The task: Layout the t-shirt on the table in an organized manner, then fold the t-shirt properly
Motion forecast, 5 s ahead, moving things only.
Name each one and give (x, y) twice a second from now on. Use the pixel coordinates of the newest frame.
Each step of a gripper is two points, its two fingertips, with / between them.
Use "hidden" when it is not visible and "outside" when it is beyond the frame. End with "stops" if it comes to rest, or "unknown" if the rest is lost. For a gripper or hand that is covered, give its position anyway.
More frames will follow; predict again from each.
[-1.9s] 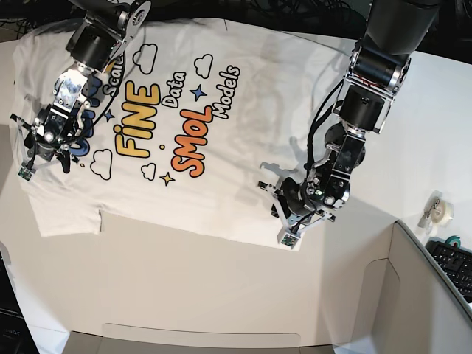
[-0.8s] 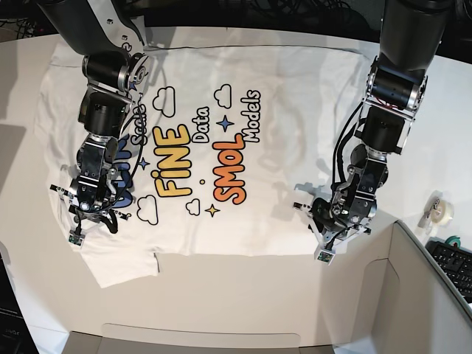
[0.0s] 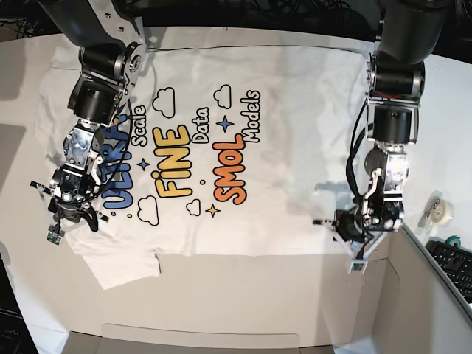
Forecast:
white printed t-shirt: (192, 151) (192, 151) (192, 159) (190, 163) stops
robot's left gripper: (335, 239)/(329, 239) (327, 207)/(322, 207) (331, 214)/(325, 214) (320, 224)/(315, 224) (323, 253)/(308, 252) (350, 242)/(331, 240) (367, 197)/(349, 192) (374, 168)/(356, 163) (371, 161)/(353, 156) stops
robot's right gripper: (75, 210)/(75, 210) (89, 192)/(88, 192) (85, 192)/(84, 192) (85, 201)/(85, 201) (80, 212)/(80, 212) (50, 187)/(50, 187) (54, 103)/(52, 98) (41, 57)/(42, 47) (59, 69)/(49, 56) (65, 55)/(51, 47) (80, 64)/(65, 58)

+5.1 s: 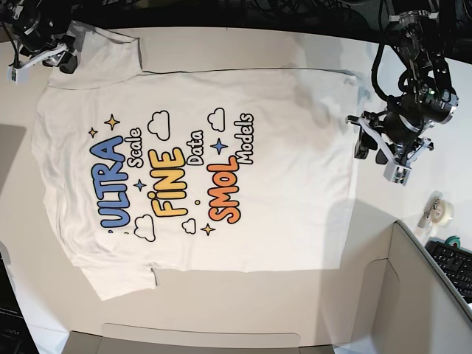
white printed t-shirt: (189, 166) (189, 166) (190, 167) (191, 168) (192, 168) (192, 168) (192, 168) (192, 168) (191, 168) (188, 170) (186, 188)
robot's left gripper: (371, 160)/(353, 155) (371, 160)/(354, 155) (371, 159)/(354, 154) (393, 160)/(375, 158) (395, 104)/(383, 112) (376, 87)/(365, 93) (354, 87)/(342, 92) (347, 83)/(346, 83) (351, 97)/(351, 97) (356, 122)/(356, 122) (348, 166)/(347, 166)
robot's right gripper: (81, 64)/(67, 58) (97, 60)/(83, 55) (100, 64)/(90, 57) (103, 57)/(102, 57) (105, 58)/(104, 58) (105, 58)/(104, 58) (105, 58)/(104, 57) (105, 58)/(104, 58) (106, 55)/(105, 55) (82, 67)/(81, 67) (76, 132)/(75, 131)

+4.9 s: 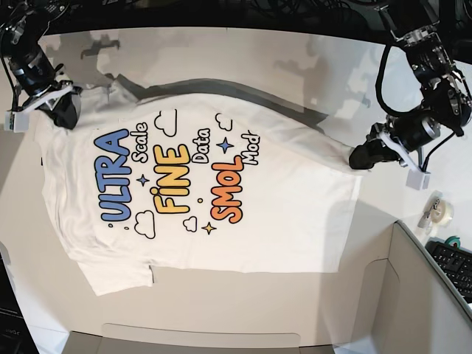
white printed t-shirt: (186, 185) (187, 205) stops
robot's left gripper: (353, 163)/(352, 162) (342, 192)/(342, 192) (346, 194)/(345, 194) (347, 184)/(346, 185) (347, 180)/(347, 180) (353, 173)/(345, 177) (361, 175)/(351, 180) (360, 167)/(350, 172) (359, 163)/(349, 168) stops
robot's right gripper: (78, 121)/(76, 121) (70, 166)/(68, 166) (84, 173)/(82, 172) (83, 165)/(76, 162) (75, 168)/(58, 160) (64, 167)/(47, 159) (36, 175)/(20, 165) (25, 121)/(16, 100) (48, 134)/(42, 114) (58, 143)/(53, 121) (59, 149)/(57, 134)

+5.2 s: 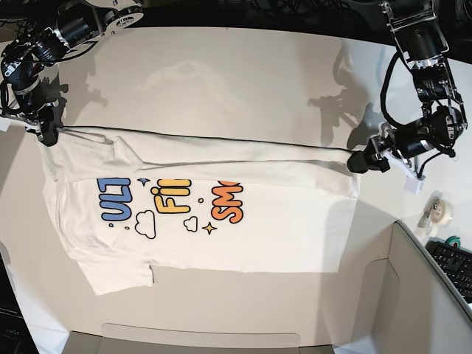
white printed t-shirt: (190, 206) (190, 206) (190, 206) (190, 206) (189, 205) (188, 200) (188, 178) (190, 150) (193, 127) (200, 116) (200, 116)
robot's left gripper: (362, 162)/(352, 167) (377, 148)/(370, 158) (373, 162)/(366, 172) (360, 164)/(353, 174) (356, 162)/(353, 165) (353, 155)/(352, 156) (351, 122)/(351, 123) (367, 92)/(366, 92) (371, 72)/(370, 72) (379, 69)/(378, 69) (381, 67)/(375, 70)
robot's right gripper: (60, 140)/(59, 139) (59, 140)/(59, 139) (59, 140)/(59, 139) (59, 140)/(59, 139) (59, 140)/(59, 139) (57, 127)/(57, 126) (59, 98)/(59, 97) (51, 59)/(51, 58) (52, 54)/(51, 53) (51, 55)/(50, 54) (46, 54)/(41, 47)

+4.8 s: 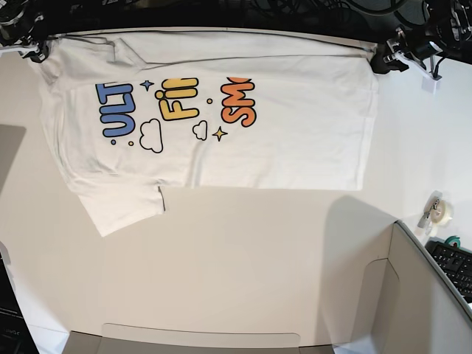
robot's left gripper: (380, 67)/(374, 70) (392, 74)/(386, 77) (395, 80)/(384, 83) (395, 91)/(384, 93) (404, 168)/(397, 173) (368, 169)/(361, 176) (357, 178)/(350, 184) (353, 177)/(353, 177) (353, 177)/(353, 177) (353, 177)/(352, 177) (349, 190)/(349, 190)
robot's right gripper: (49, 56)/(45, 49) (39, 59)/(33, 53) (39, 59)/(33, 52) (6, 62)/(1, 54) (26, 128)/(18, 121) (50, 153)/(42, 147) (46, 152)/(38, 146) (52, 175)/(45, 169) (83, 190)/(71, 182) (92, 186)/(91, 185) (86, 194)/(85, 194)

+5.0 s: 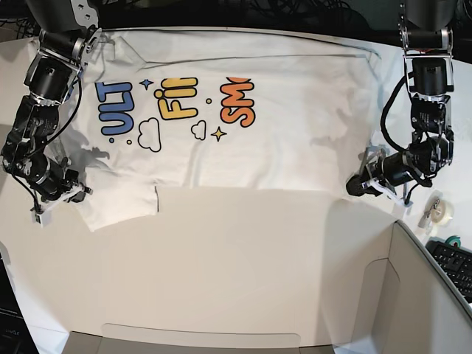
white printed t-shirt: (199, 116) (207, 114) (209, 102) (209, 90) (209, 82) stops
robot's left gripper: (349, 190)/(349, 190) (365, 181)/(365, 181) (376, 155)/(376, 155) (374, 135)/(374, 135) (372, 119)/(372, 120) (376, 119)/(375, 119) (378, 113)/(370, 114) (380, 113)/(370, 113) (379, 109)/(369, 110) stops
robot's right gripper: (86, 194)/(85, 194) (75, 183)/(75, 183) (78, 150)/(78, 150) (71, 121)/(70, 121) (66, 97)/(66, 97) (61, 93)/(60, 94) (72, 83)/(60, 86) (62, 90)/(45, 91) (86, 109)/(70, 108) (83, 109)/(70, 104) (80, 112)/(78, 111)

